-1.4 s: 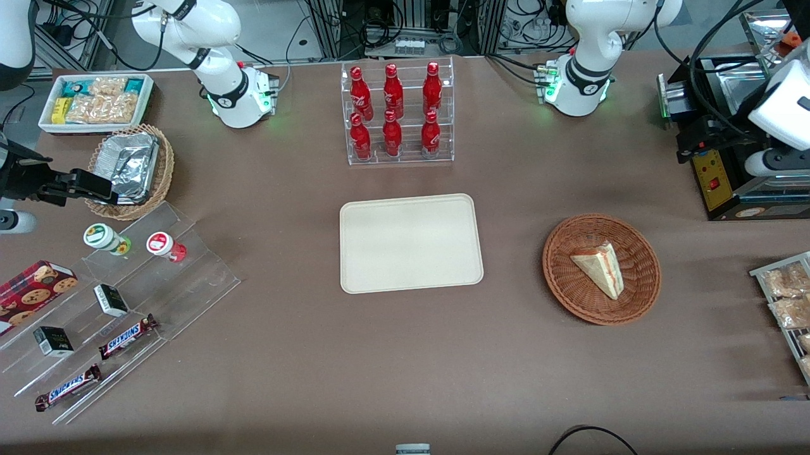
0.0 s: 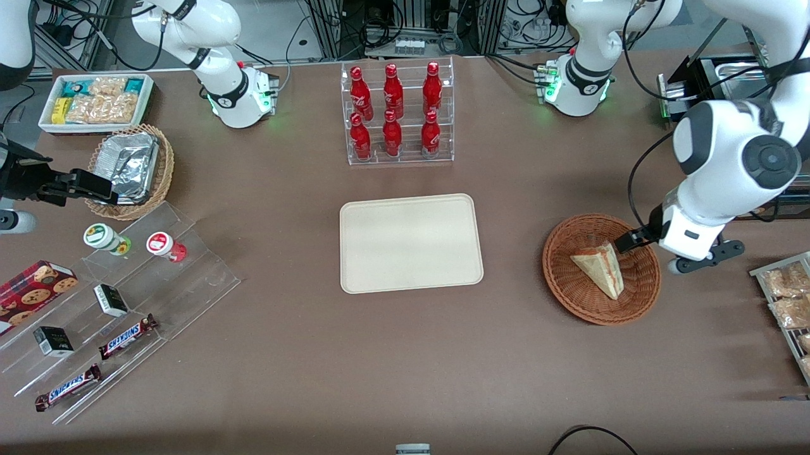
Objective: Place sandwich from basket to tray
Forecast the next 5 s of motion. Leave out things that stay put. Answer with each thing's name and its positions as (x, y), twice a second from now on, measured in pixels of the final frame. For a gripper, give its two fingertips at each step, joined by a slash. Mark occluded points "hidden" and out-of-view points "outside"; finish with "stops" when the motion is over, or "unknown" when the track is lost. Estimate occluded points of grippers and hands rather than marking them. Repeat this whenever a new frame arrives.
wrapped triangular sandwich: (601, 268) (601, 268) (601, 268) (601, 270) (602, 268) (590, 253) (524, 248) (452, 250) (434, 248) (415, 247) (409, 245)
gripper: (622, 249)/(658, 236) (605, 262)/(636, 247) (595, 268)/(624, 253) (588, 267)/(608, 256) (594, 265)/(603, 260) (597, 238)/(603, 235) (515, 222)/(522, 221) (438, 230)/(444, 229) (408, 230)/(414, 230) (403, 233)/(414, 234) (401, 235)/(434, 234)

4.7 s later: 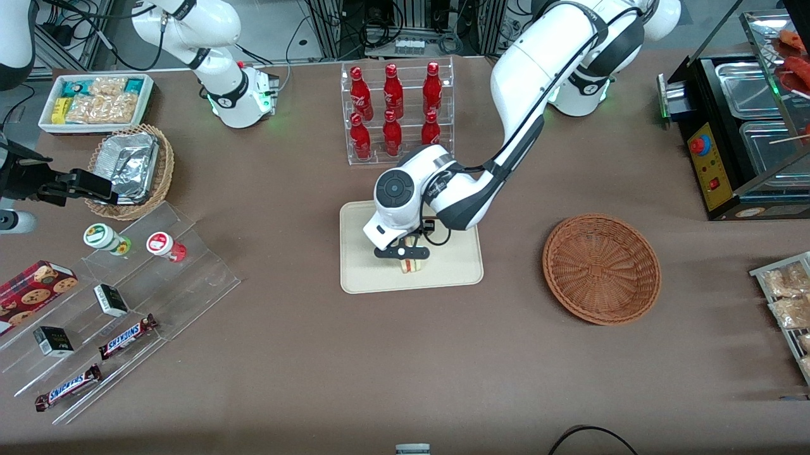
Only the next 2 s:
gripper: (399, 234)/(418, 234) (412, 237)/(449, 233) (482, 225)/(525, 213) (579, 189)/(631, 180) (645, 157)/(699, 156)

